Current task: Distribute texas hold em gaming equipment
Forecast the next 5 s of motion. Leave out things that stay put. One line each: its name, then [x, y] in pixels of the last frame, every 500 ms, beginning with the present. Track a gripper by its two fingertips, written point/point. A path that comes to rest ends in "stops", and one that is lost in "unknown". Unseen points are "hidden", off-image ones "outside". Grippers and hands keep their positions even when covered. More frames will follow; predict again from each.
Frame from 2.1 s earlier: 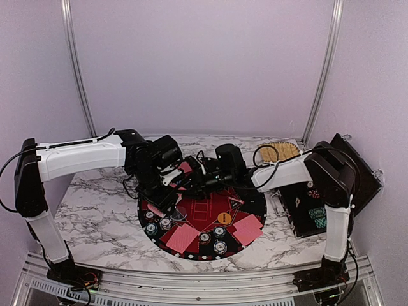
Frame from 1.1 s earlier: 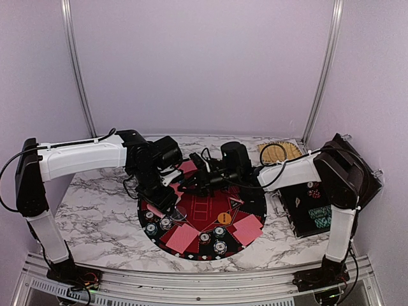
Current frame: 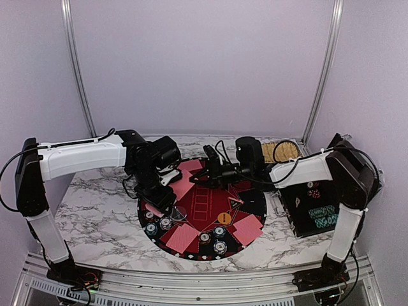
deck of red-backed cards: [162, 200] [155, 199] [148, 198] [143, 197] stops
red-backed face card: [182, 184] [192, 179] [202, 173] [208, 170] hidden [210, 177] [209, 178] [208, 178] [207, 177] stops
left gripper: [170, 207]/[153, 199] [163, 205]/[146, 198] [156, 203]/[139, 196] [151, 203]/[135, 196] stops
right gripper: [189, 179]/[191, 181] [196, 176]/[198, 178] [203, 173]/[205, 174] [209, 173]/[210, 174] [206, 176]/[209, 176] [202, 175]/[206, 176] [207, 176]/[209, 179] [211, 181]/[211, 185] [205, 181]/[206, 184] [201, 176]/[202, 180] [209, 172]/[212, 176]

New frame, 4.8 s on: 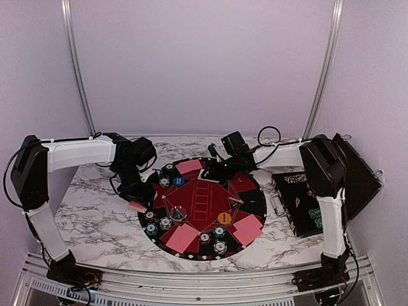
deck of red-backed cards: [143, 198] [145, 199] [145, 199] [146, 199] [155, 200] [162, 201] stops
left gripper: [151, 204]/[135, 197] [152, 205]/[136, 198] [152, 205]/[136, 198] [154, 205]/[137, 198] [163, 206]/[146, 199] [171, 208]/[153, 199] stops
right gripper: [202, 175]/[206, 178] [222, 165]/[223, 172] [216, 169]/[219, 174] [211, 169]/[216, 174] [205, 170]/[209, 177] [189, 177]/[192, 188] [178, 183]/[184, 195] [174, 187]/[180, 195] [173, 189]/[176, 193] stops

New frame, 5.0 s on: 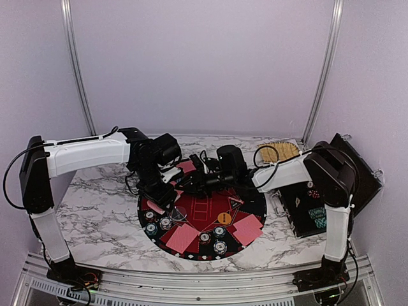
deck of red-backed cards: [164, 199] [164, 199] [164, 199] [162, 199] [159, 199] [154, 198] [150, 198] stops
red-suited number card: [171, 193] [173, 192] [175, 190] [179, 186] hidden hidden hidden hidden [212, 186] stops
left gripper: [172, 206]/[155, 198] [172, 206]/[155, 198] [172, 206]/[155, 198] [171, 206]/[153, 198] [167, 206]/[150, 198] [162, 205]/[146, 197] [158, 204]/[141, 196] stops
right gripper: [175, 188]/[177, 190] [177, 188]/[178, 190] [180, 187]/[181, 189] [185, 182]/[186, 185] [193, 179]/[194, 181] [202, 177]/[204, 179] [212, 175]/[214, 177] [203, 180]/[208, 181] [195, 183]/[203, 183] [209, 173]/[212, 179] [215, 170]/[216, 179]

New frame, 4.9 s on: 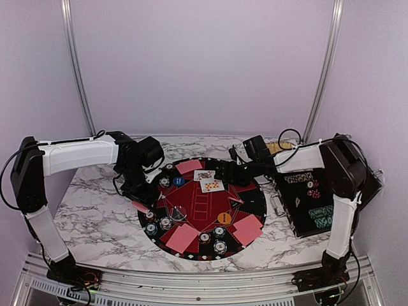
deck of red-backed cards: [147, 199] [147, 199] [147, 199] [149, 200] [151, 200] [154, 201] [160, 201] stops
red-suited number card: [212, 185] [212, 185] [205, 185] [205, 185] [204, 185] [203, 185] hidden hidden hidden hidden hidden
left gripper: [155, 205]/[138, 198] [155, 205]/[138, 198] [155, 205]/[138, 198] [157, 206]/[140, 198] [159, 207]/[143, 199] [161, 207]/[145, 200] [167, 208]/[151, 199] stops
right gripper: [215, 169]/[215, 178] [213, 180]/[217, 183] [205, 182]/[209, 185] [203, 180]/[208, 185] [201, 178]/[207, 184] [198, 176]/[207, 184] [183, 185]/[189, 194] [173, 189]/[179, 201] [169, 191]/[176, 203] [169, 191]/[175, 201] [171, 190]/[174, 195]

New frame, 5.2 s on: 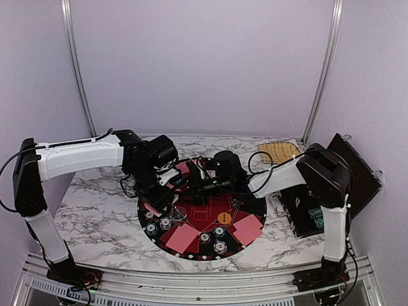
deck of red-backed cards: [162, 201] [162, 201] [161, 200] [160, 200] [160, 200] [157, 200] [154, 199] [150, 199] [148, 199] stops
red-suited number card: [167, 195] [169, 194] [171, 193] [174, 190] [176, 188] hidden hidden hidden hidden hidden [205, 193]
left gripper: [170, 208]/[153, 199] [170, 208]/[153, 199] [168, 207]/[152, 198] [168, 207]/[151, 198] [167, 207]/[151, 198] [165, 207]/[148, 198] [161, 206]/[145, 198] [158, 205]/[141, 198] [156, 205]/[139, 198] stops
right gripper: [171, 190]/[173, 193] [174, 189]/[176, 191] [177, 188]/[178, 191] [180, 186]/[182, 188] [184, 183]/[185, 186] [188, 184]/[190, 186] [193, 185]/[195, 187] [197, 187]/[200, 188] [197, 190]/[199, 190] [194, 191]/[197, 191] [188, 192]/[195, 191]

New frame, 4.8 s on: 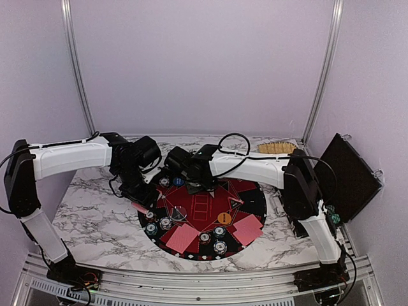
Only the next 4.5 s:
right gripper: [192, 192]/[196, 192] [191, 193]/[198, 192] [204, 187]/[209, 189] [209, 185]/[213, 188] [209, 188]/[213, 190] [207, 191]/[211, 193] [205, 193]/[209, 195] [210, 186]/[215, 189] [223, 191]/[229, 193] [227, 203]/[233, 204]

